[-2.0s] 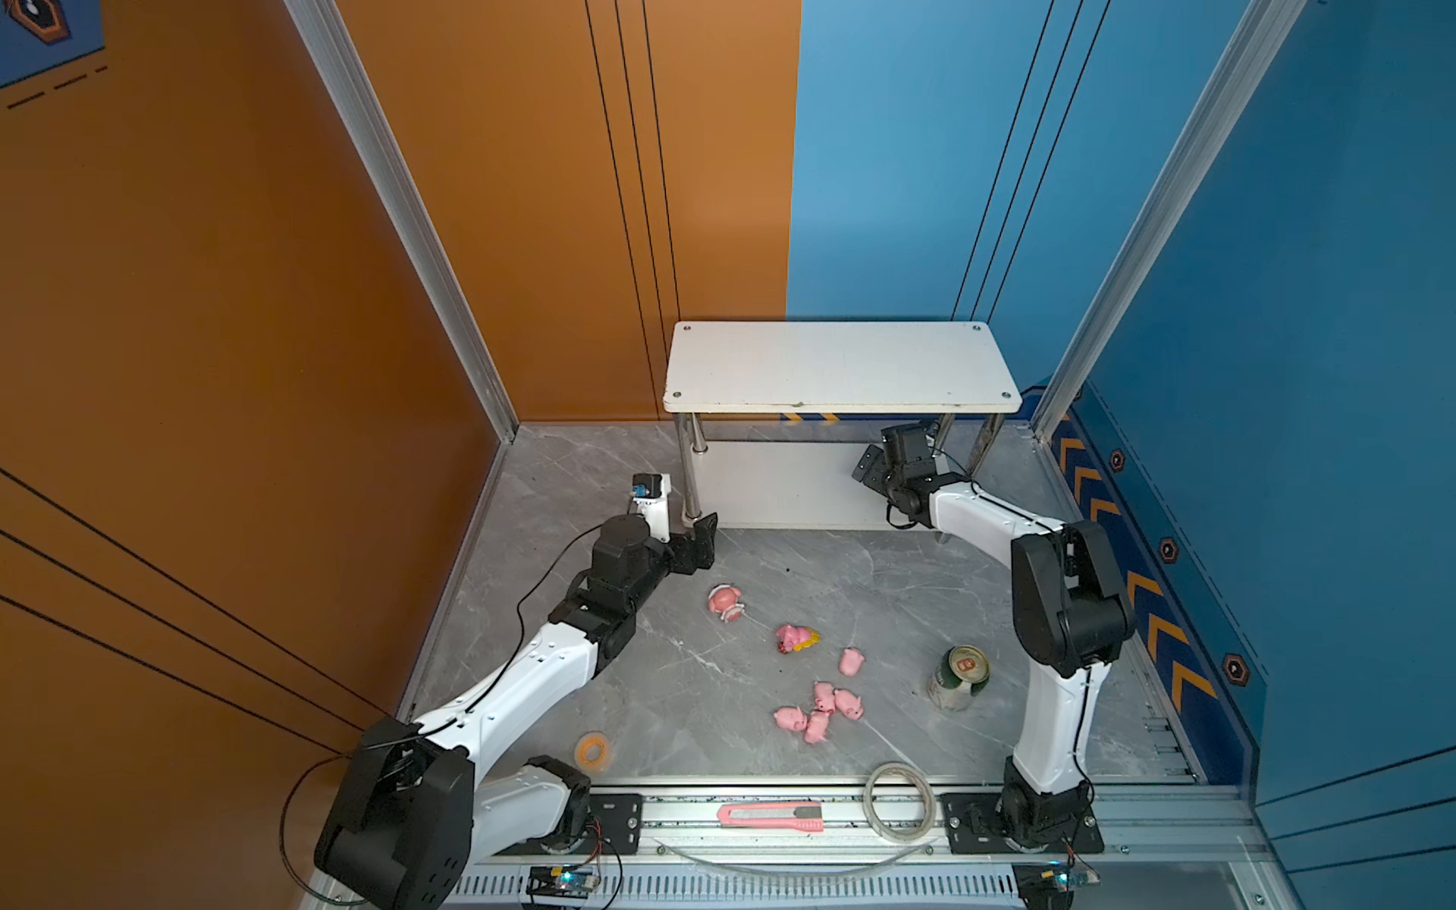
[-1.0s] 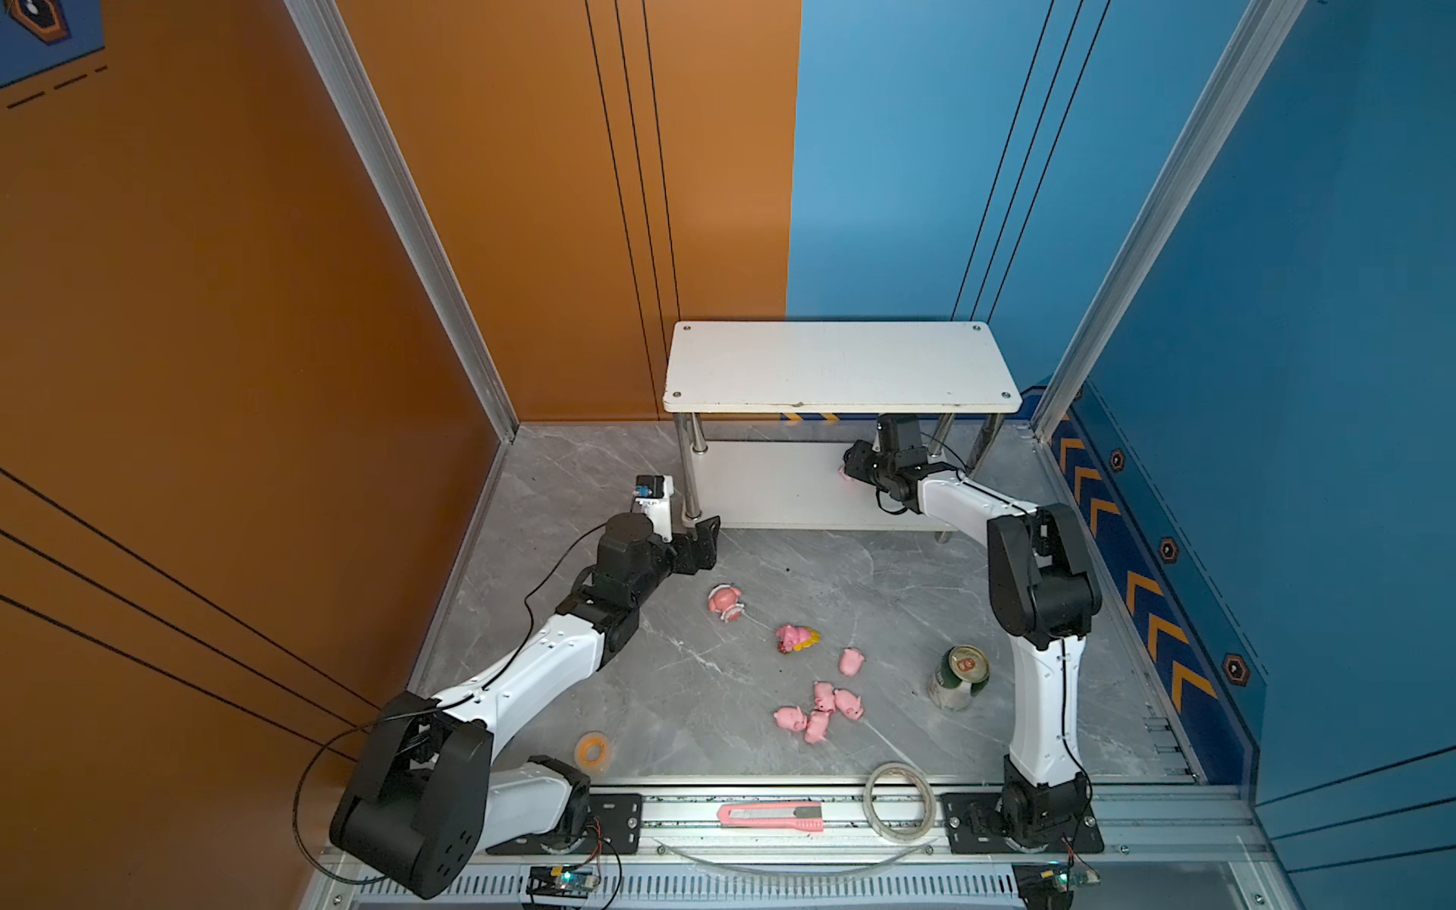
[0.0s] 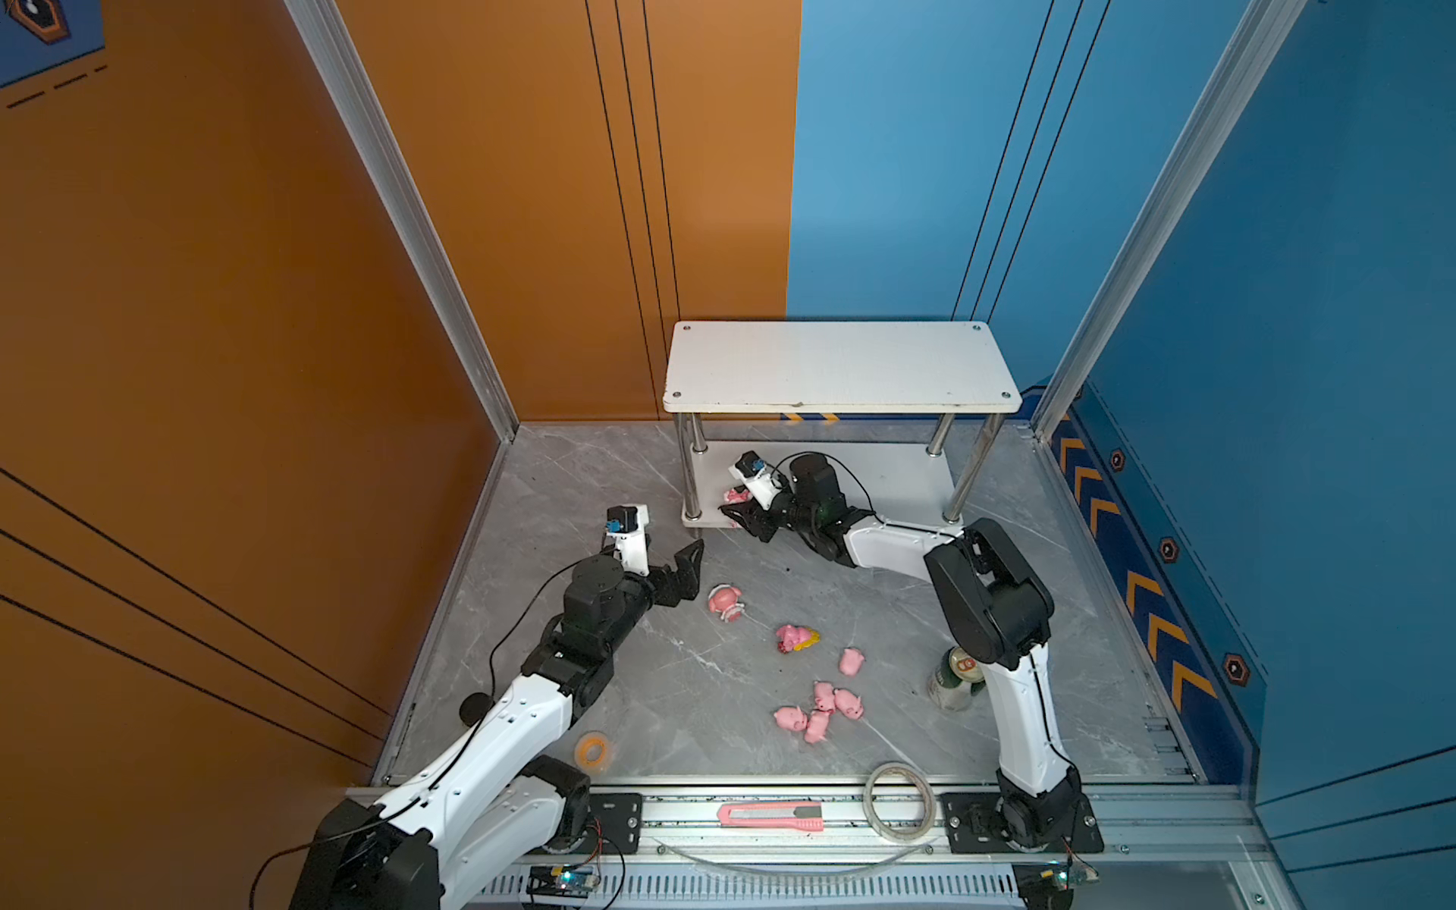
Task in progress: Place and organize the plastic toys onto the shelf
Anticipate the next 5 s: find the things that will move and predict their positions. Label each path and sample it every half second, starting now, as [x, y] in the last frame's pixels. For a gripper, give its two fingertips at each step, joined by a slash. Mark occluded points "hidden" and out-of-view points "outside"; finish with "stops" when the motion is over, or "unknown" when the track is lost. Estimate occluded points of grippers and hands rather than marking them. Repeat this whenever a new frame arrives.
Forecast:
robot's left gripper: [650, 538]/[701, 543] [652, 545]/[702, 549] [654, 547]/[704, 552] [656, 545]/[707, 550] [659, 546]/[709, 551] [652, 542]/[705, 546] [641, 549]/[695, 550] [631, 588]/[682, 583] [609, 595]/[660, 585] [612, 606]/[662, 595] [638, 615]/[686, 611]
robot's right gripper: [724, 507]/[736, 491] [725, 493]/[734, 475] [728, 504]/[739, 482] [729, 512]/[742, 487] [730, 513]/[754, 474] [738, 498]/[766, 459] [748, 532]/[787, 497] [732, 592]/[764, 577] [711, 612]/[753, 587] [713, 603]/[738, 588] [724, 622]/[761, 611]

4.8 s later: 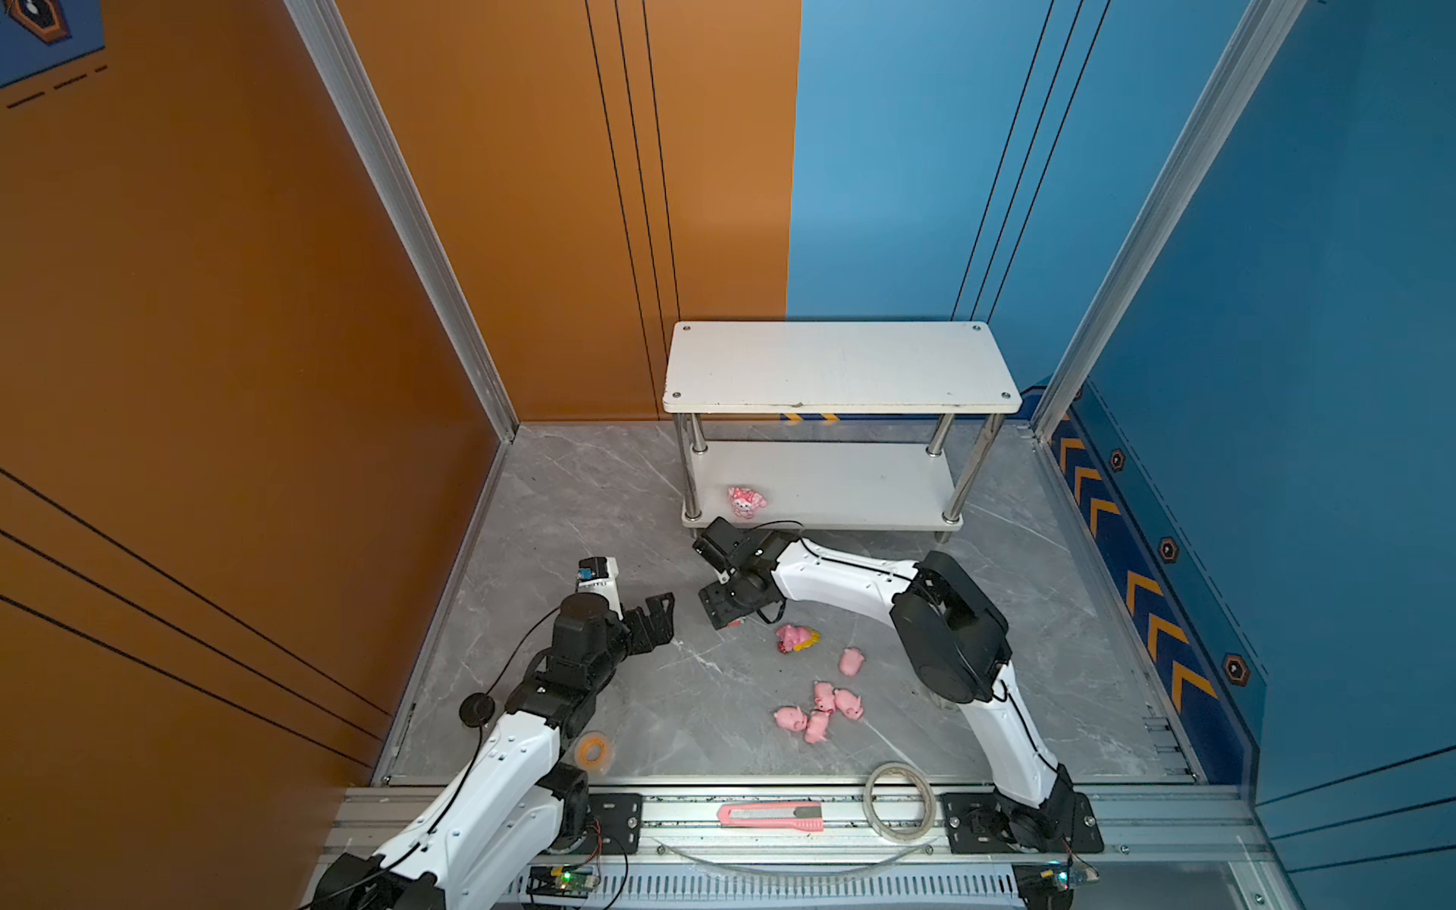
pink and yellow flower toy: [796, 639] [796, 639] [796, 639] [796, 639] [781, 633] [766, 626] [753, 621] [773, 638] [792, 654] [812, 671] [812, 670]
robot's left gripper: [624, 607]/[672, 598] [673, 610]/[719, 617] [688, 600]/[729, 607] [779, 621]/[782, 623] [795, 634]/[796, 634] [753, 613]/[770, 616] [686, 575]/[711, 577] [665, 587]/[690, 583] [670, 599]/[693, 595] [673, 612]/[695, 608] [675, 616]/[699, 613]
robot's right gripper: [712, 613]/[747, 596] [753, 612]/[787, 619] [795, 631]/[799, 629] [850, 643]/[851, 643] [840, 634]/[841, 634] [803, 642]/[815, 639] [753, 656]/[784, 626] [740, 620]/[758, 601] [739, 606]/[752, 593] [797, 681]/[813, 667] [783, 651]/[818, 628]

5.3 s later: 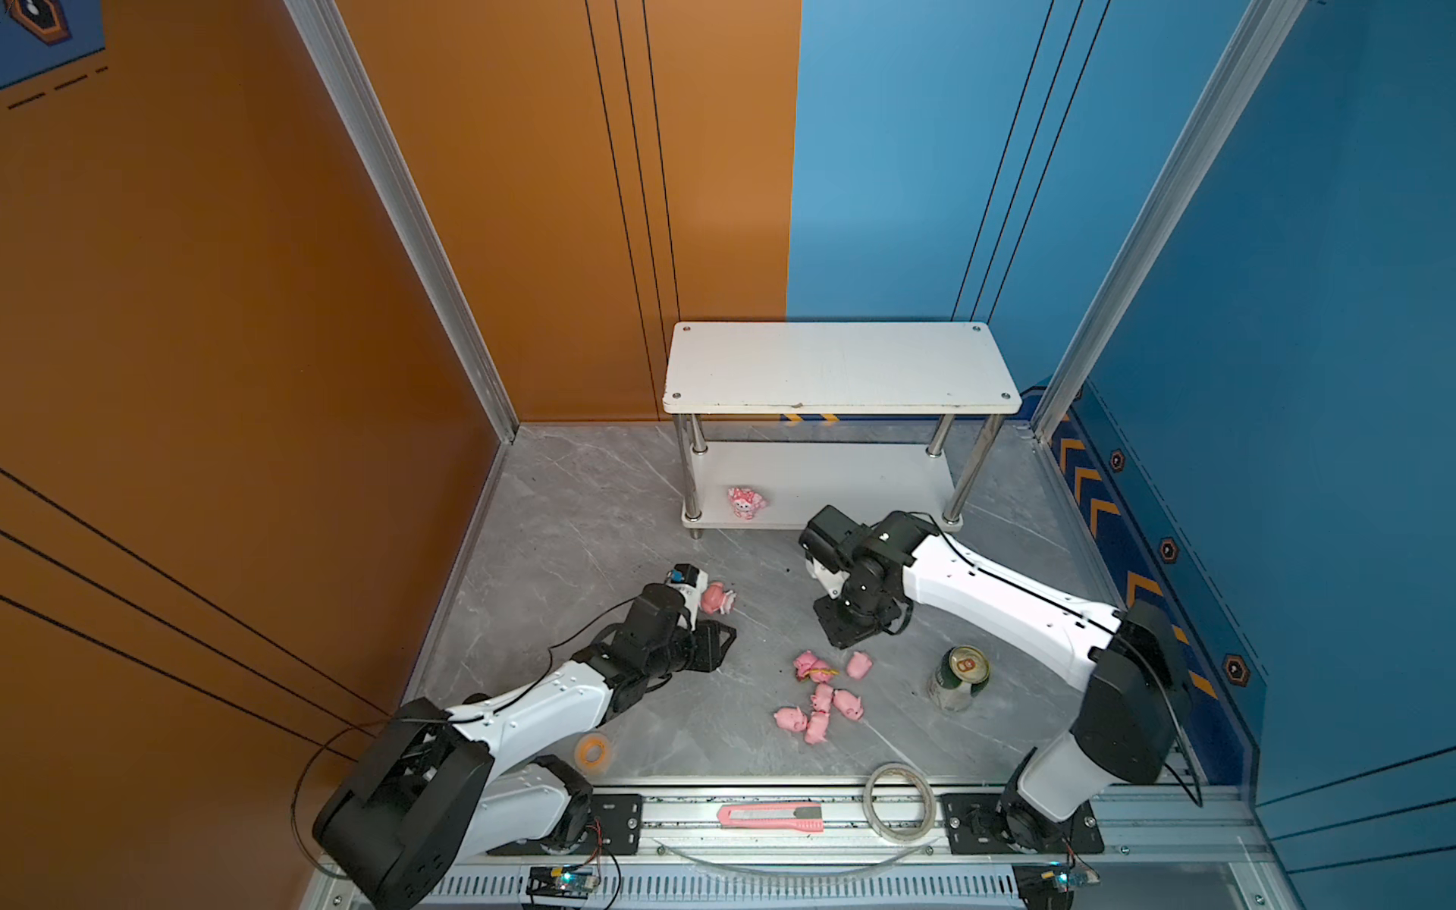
pink and yellow flower toy: [812, 669] [812, 669] [796, 655] [790, 649] [792, 650] hidden hidden [794, 660] [794, 657] hidden [792, 653]
robot's left gripper: [716, 632]/[735, 634] [803, 623]/[809, 625] [796, 636]/[801, 637] [769, 635]/[774, 636] [755, 620]/[760, 621] [744, 641]/[749, 642] [753, 651]/[759, 652] [781, 642]/[787, 643] [789, 633]/[794, 634] [773, 615]/[778, 615] [770, 606]/[775, 607]
robot's right gripper: [830, 642]/[850, 633] [838, 690]/[839, 689] [794, 664]/[795, 664] [780, 654]/[808, 648] [803, 652]/[805, 652] [790, 683]/[791, 683] [767, 668]/[768, 667] [795, 648]/[834, 630] [787, 676]/[834, 648] [766, 668]/[811, 637] [761, 647]/[795, 626]

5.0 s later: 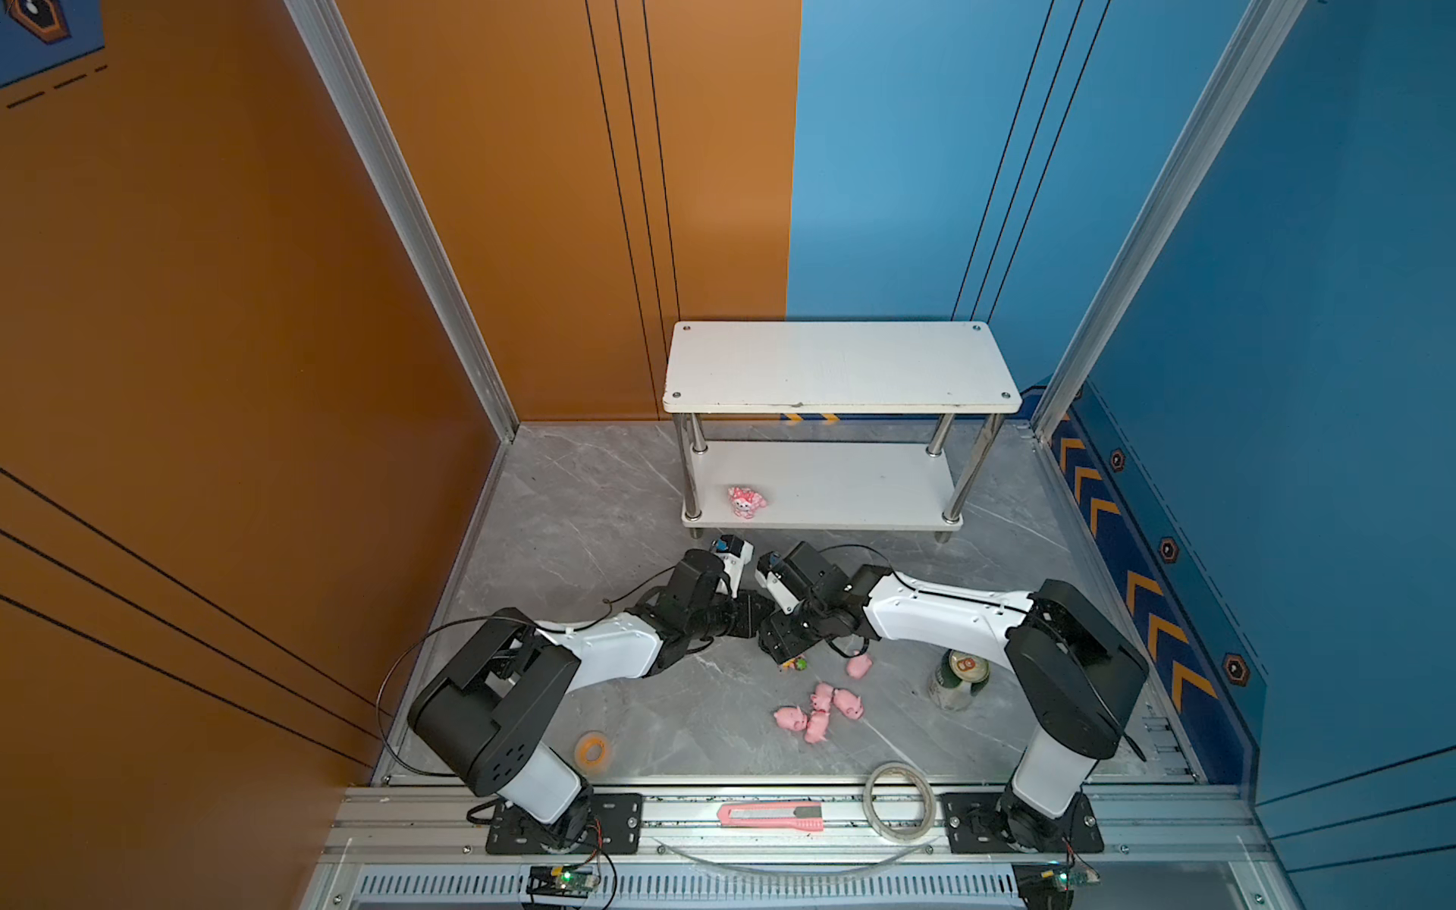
pink and yellow flower toy: [792, 653] hidden hidden hidden hidden hidden hidden [821, 496] stops
robot's left gripper: [770, 606]/[775, 607] [763, 600]/[769, 601] [752, 599]/[758, 600] [726, 596]/[733, 596] [715, 601]/[723, 601] [715, 605]/[723, 606] [715, 604]/[724, 604] [705, 598]/[718, 599] [685, 610]/[699, 610] [669, 609]/[681, 608] [680, 604]/[694, 601]
robot's right gripper: [761, 647]/[795, 626] [766, 655]/[799, 636] [775, 639]/[798, 629] [794, 542]/[818, 535] [801, 513]/[824, 507] [803, 503]/[825, 498] [797, 503]/[835, 495] [803, 499]/[851, 491] [810, 561]/[844, 551] [730, 596]/[731, 596] [728, 591]/[729, 591]

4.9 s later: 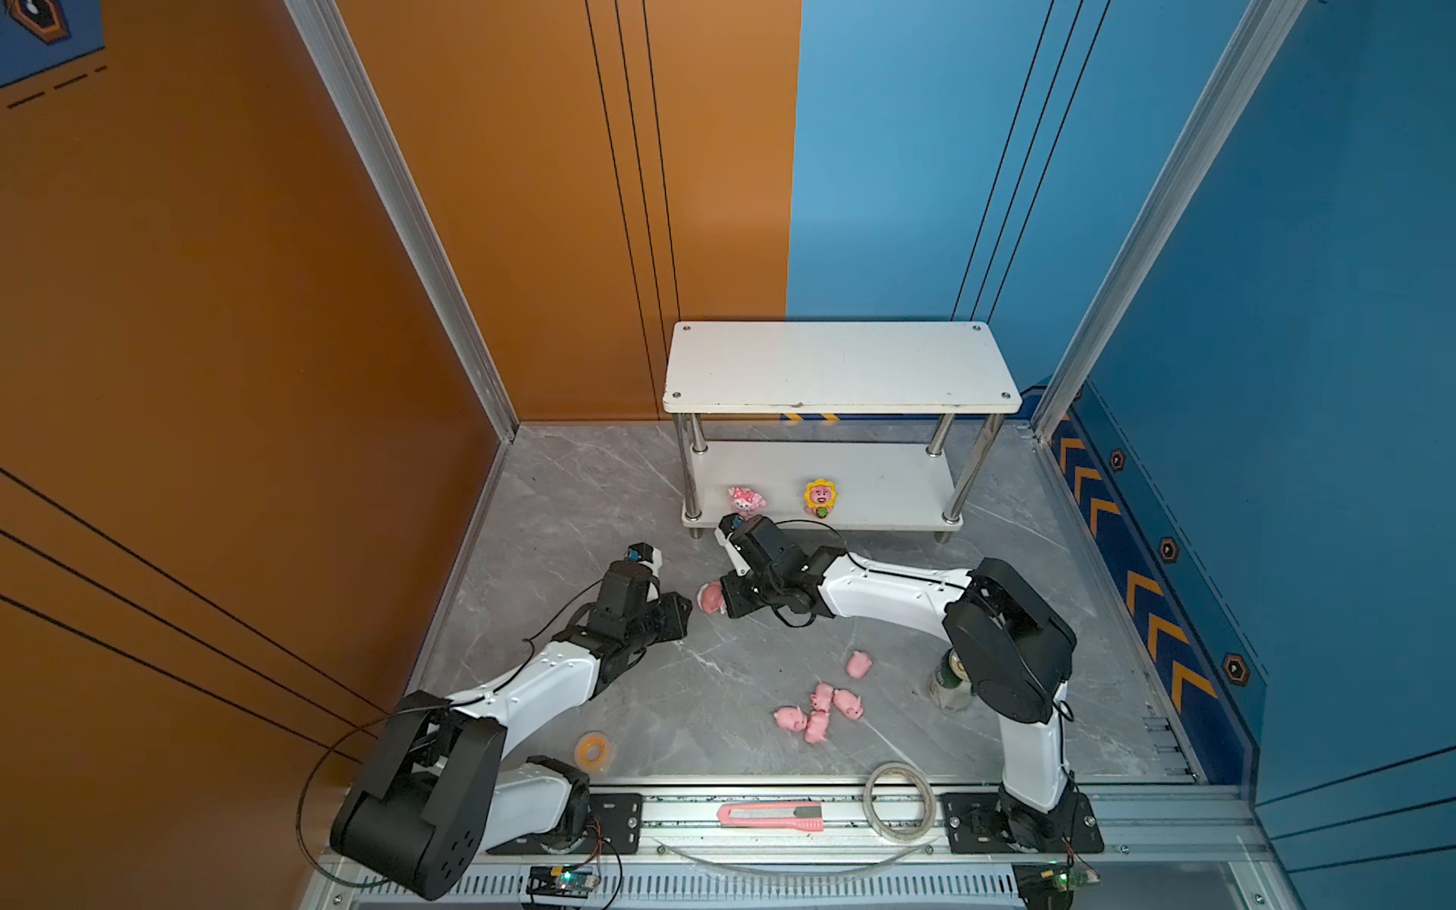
round pink toy figure: [714, 598] [717, 596] [719, 594] [719, 594] [720, 591] [728, 593] [773, 595] [799, 606] stops
robot's left gripper: [676, 607]/[690, 605] [684, 596]/[699, 593] [709, 594]/[740, 598] [683, 605]/[718, 615] [704, 594]/[725, 601] [716, 609]/[731, 615] [785, 609]/[792, 618] [805, 620]/[807, 632] [811, 617]/[813, 630] stops
robot's right gripper: [725, 591]/[726, 591] [742, 610]/[743, 609] [751, 597]/[752, 596] [765, 579]/[766, 579] [775, 582]/[776, 582] [772, 588]/[778, 587] [763, 585]/[786, 574] [778, 607]/[788, 590] [776, 628]/[788, 606] stops

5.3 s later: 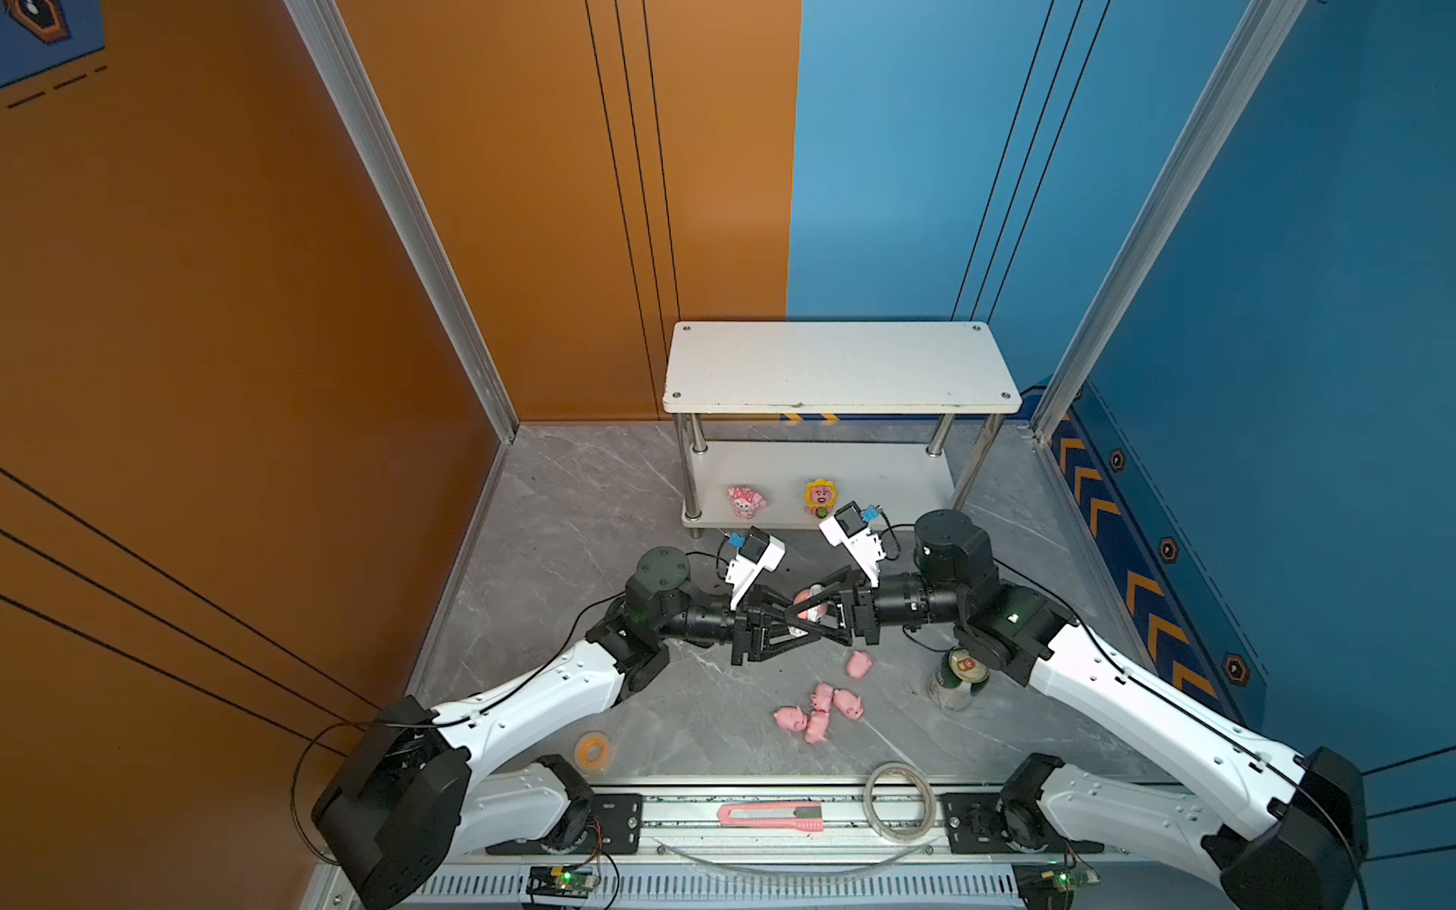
round pink toy figure: [810, 603] [828, 583] [846, 562] [862, 540] [874, 511] [872, 501] stops
robot's left gripper: [819, 624]/[820, 635] [814, 609]/[819, 630] [795, 583]/[804, 608] [775, 577]/[788, 600] [776, 583]/[790, 601] [781, 581]/[795, 596] stops
robot's right gripper: [787, 615]/[795, 600] [787, 602]/[793, 590] [813, 558]/[826, 552] [852, 539]/[873, 534] [861, 502]/[879, 498] [859, 499]/[874, 493] [864, 503]/[880, 497] [865, 500]/[884, 493] [863, 500]/[887, 492] [865, 486]/[905, 477] [872, 483]/[909, 473]

